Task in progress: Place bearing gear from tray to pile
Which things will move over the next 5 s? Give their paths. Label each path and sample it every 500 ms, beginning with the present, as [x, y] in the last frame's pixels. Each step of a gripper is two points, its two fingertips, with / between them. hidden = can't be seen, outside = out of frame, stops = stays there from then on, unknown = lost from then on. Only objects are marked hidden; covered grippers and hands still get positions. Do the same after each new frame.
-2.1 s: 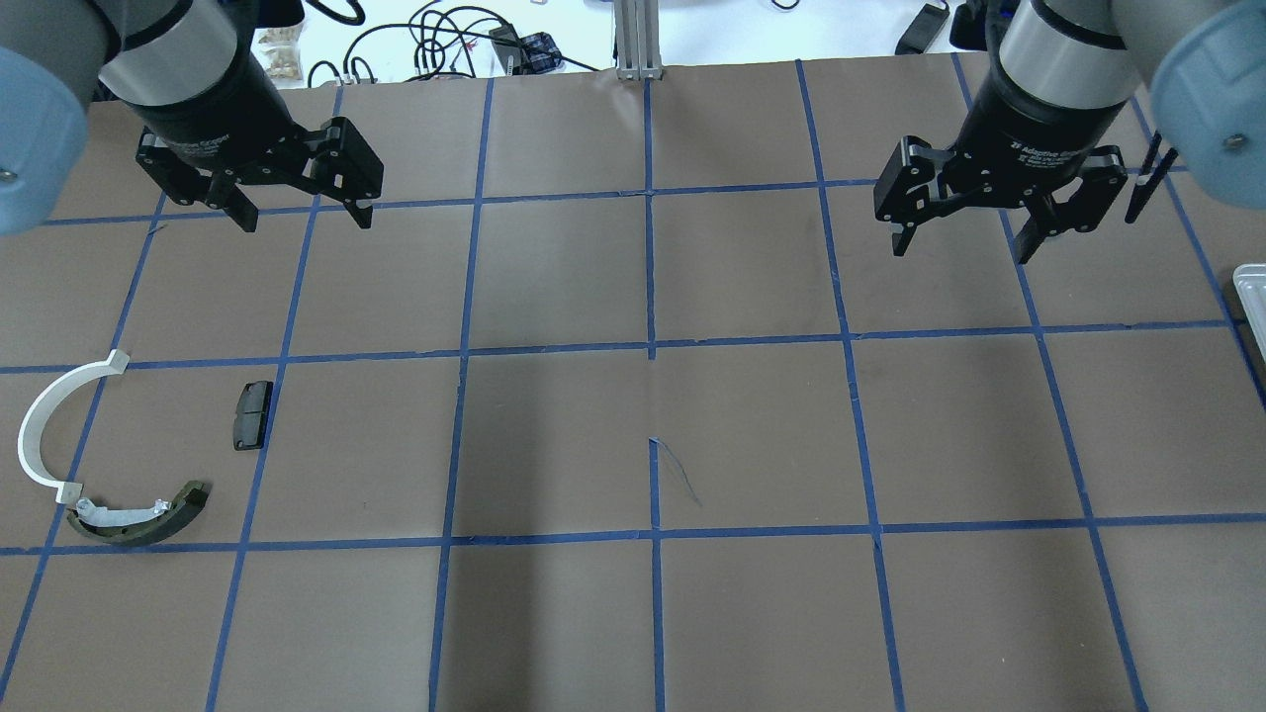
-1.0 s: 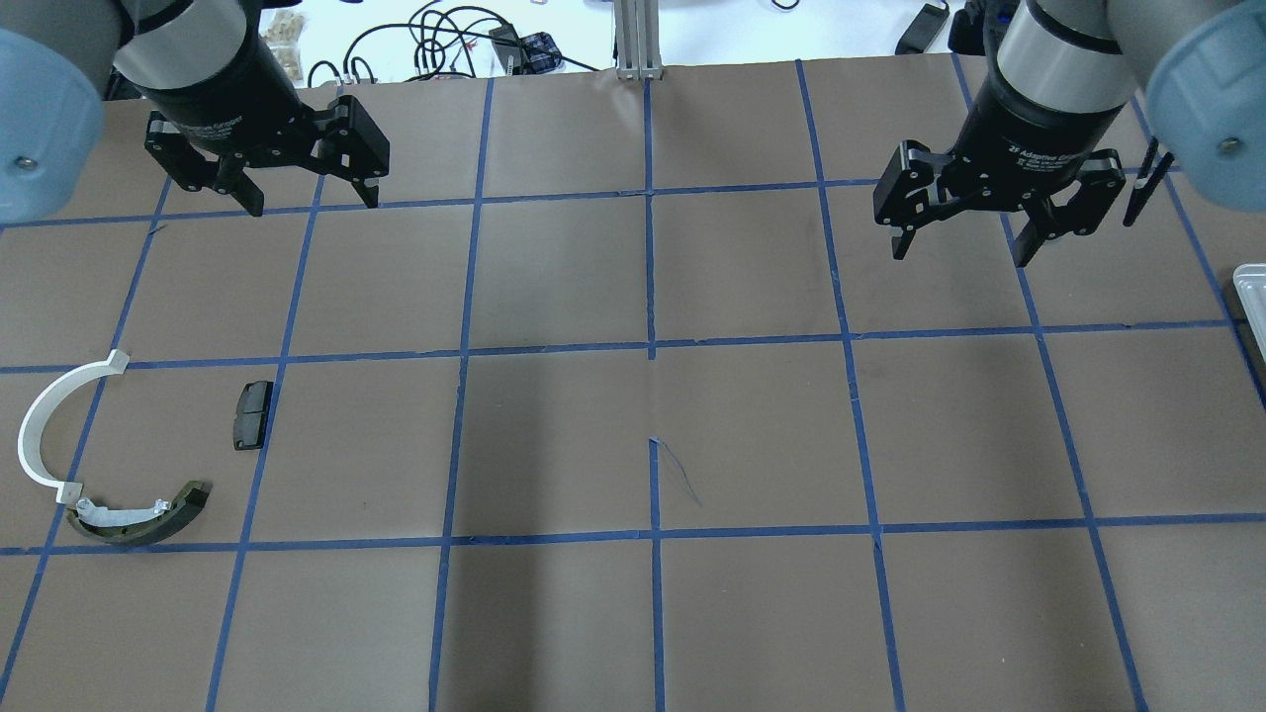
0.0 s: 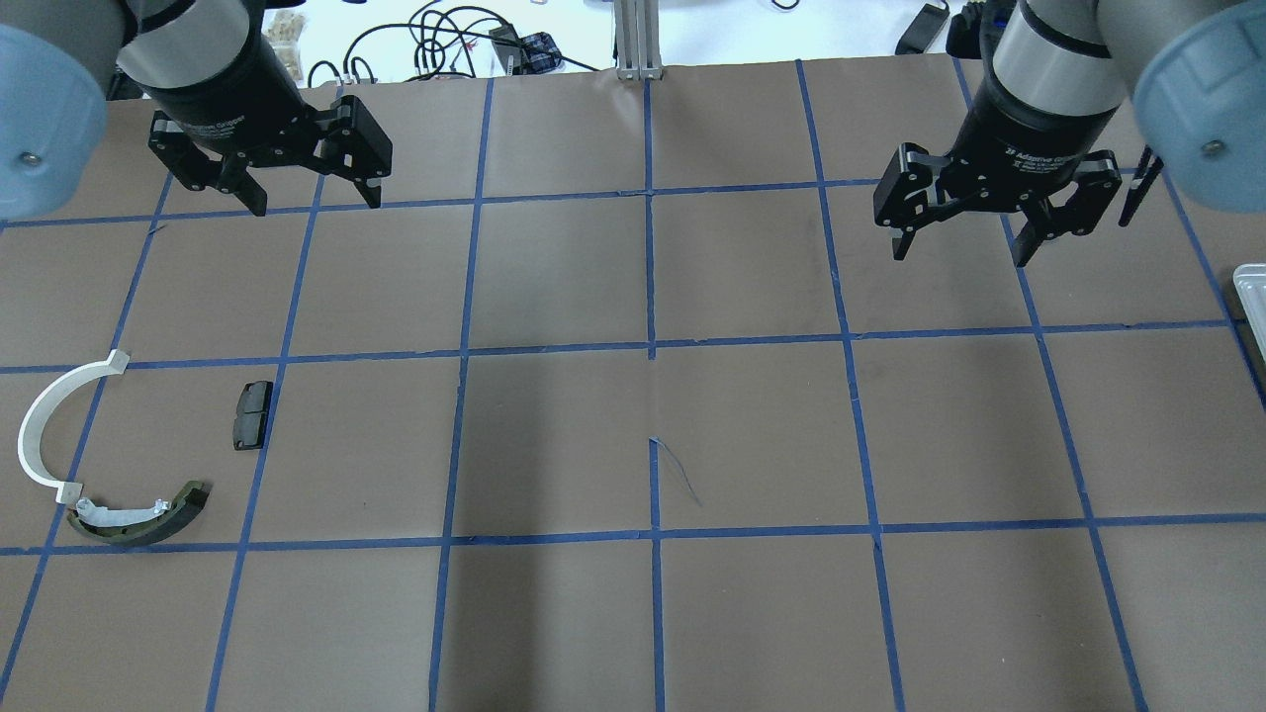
robot's right gripper: [901, 252]/[1012, 259] [962, 239]/[1072, 251] [1129, 226]/[1232, 233] [1263, 264]/outside outside outside outside outside outside outside outside

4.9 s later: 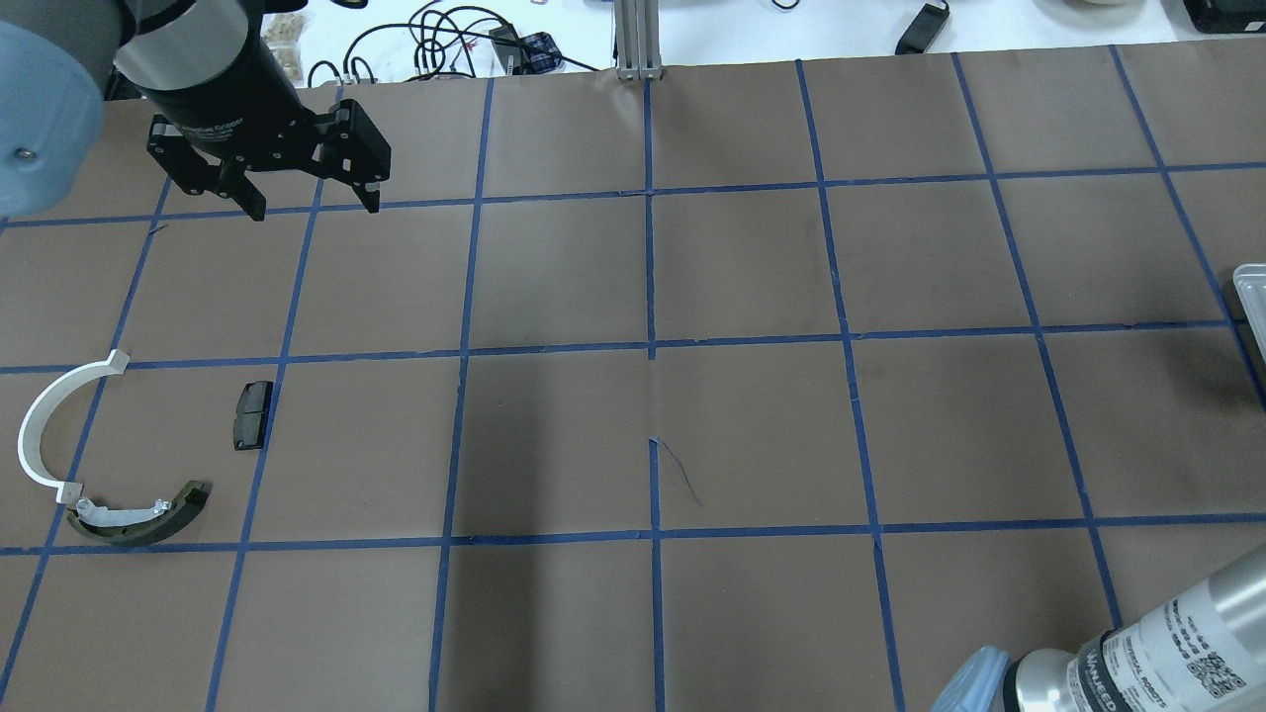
small black bearing gear: hidden hidden hidden hidden [942, 291] [721, 339] [612, 395] [599, 405] stops
robot's left gripper: [267, 211]/[371, 204] [267, 212]/[371, 204] [266, 211]/[371, 203] [265, 215]/[369, 207] [265, 216]/[369, 208] [265, 216]/[369, 208] [278, 222]/[380, 216] [282, 232]/[384, 227] [310, 263]/[405, 256] [414, 329]/[496, 323] [512, 371]/[586, 363]
robot's right gripper: outside outside outside [1227, 328]/[1243, 327] [967, 288]/[982, 290] [723, 330]/[736, 335] [600, 395]/[613, 401] [588, 391]/[615, 403] [665, 292]/[733, 327] [829, 247]/[903, 276] [1019, 247]/[1101, 268]

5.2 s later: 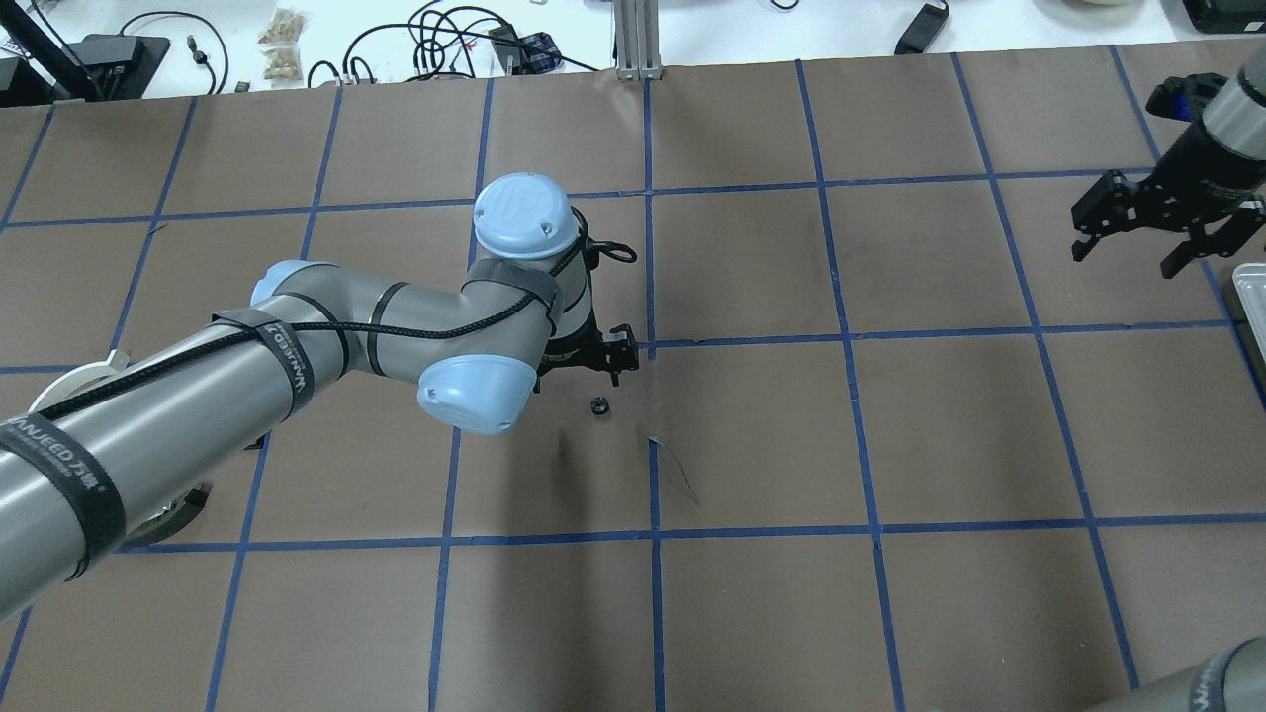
small black bearing gear: [599, 405] [599, 405] [590, 397] [580, 388] [540, 375] [355, 366] [205, 389] [164, 409] [171, 424] stops
small black bearing gear: hidden hidden hidden hidden hidden hidden hidden hidden hidden [1131, 278] [898, 283]
robot's left gripper: [538, 383]/[609, 376] [557, 399]/[626, 394] [565, 404]/[620, 401] [583, 403]/[602, 402] [544, 368]/[562, 366] [350, 358]/[370, 357] [186, 388]/[206, 389] [152, 406]/[169, 408] [137, 409]/[175, 413] [110, 355]/[178, 360] [153, 262]/[237, 261]
robot's right gripper: [1078, 254]/[1162, 271] [1208, 278]/outside outside outside outside outside outside outside outside [1136, 261]/[1155, 264] [894, 273]/[912, 279]

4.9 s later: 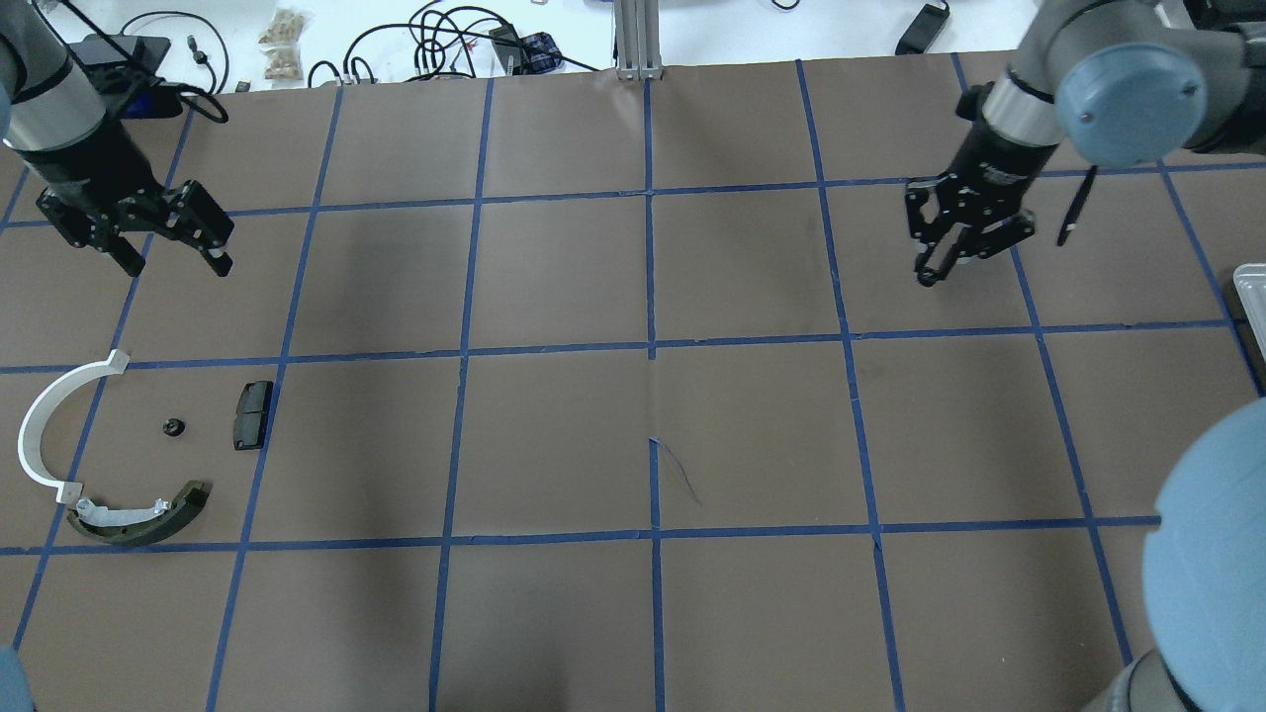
small black bearing gear: [928, 275] [729, 333] [627, 391] [611, 405] [611, 405] [611, 405] [611, 405] [611, 405] [611, 405] [611, 405] [512, 365]
robot's left gripper: [142, 274]/[223, 273] [243, 239]/[339, 236] [286, 259]/[384, 256] [304, 247]/[401, 241] [329, 263]/[422, 256] [478, 336]/[561, 330] [566, 383]/[640, 375] [584, 404]/[653, 398] [583, 405]/[645, 402] [596, 410]/[615, 410] [551, 357]/[571, 356]
robot's right gripper: [930, 266]/[948, 271] [724, 320]/[740, 328] [624, 384]/[639, 392] [619, 348]/[666, 376] [746, 268]/[823, 302] [871, 244]/[972, 265] [894, 209]/[1005, 227] [882, 220]/[992, 238] [867, 235]/[974, 245] stops

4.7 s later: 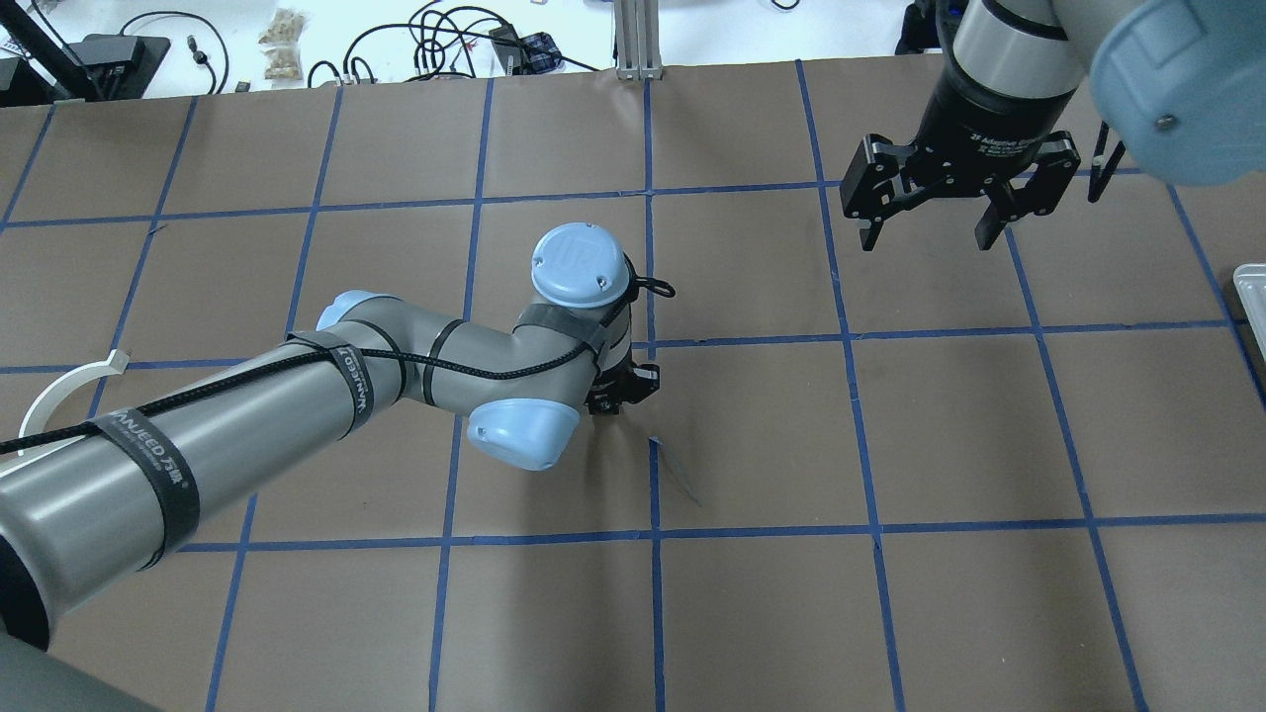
small black bearing gear: [611, 405] [469, 348] [322, 298] [178, 342] [171, 389] [200, 416] stops
robot's left gripper: [593, 405]/[613, 405] [514, 331]/[535, 330] [306, 300]/[328, 299] [155, 344]/[175, 344] [166, 390]/[184, 390] [192, 415]/[210, 416] [168, 404]/[207, 405] [141, 371]/[213, 371] [210, 311]/[300, 296] [314, 261]/[412, 249] [331, 253]/[431, 242]

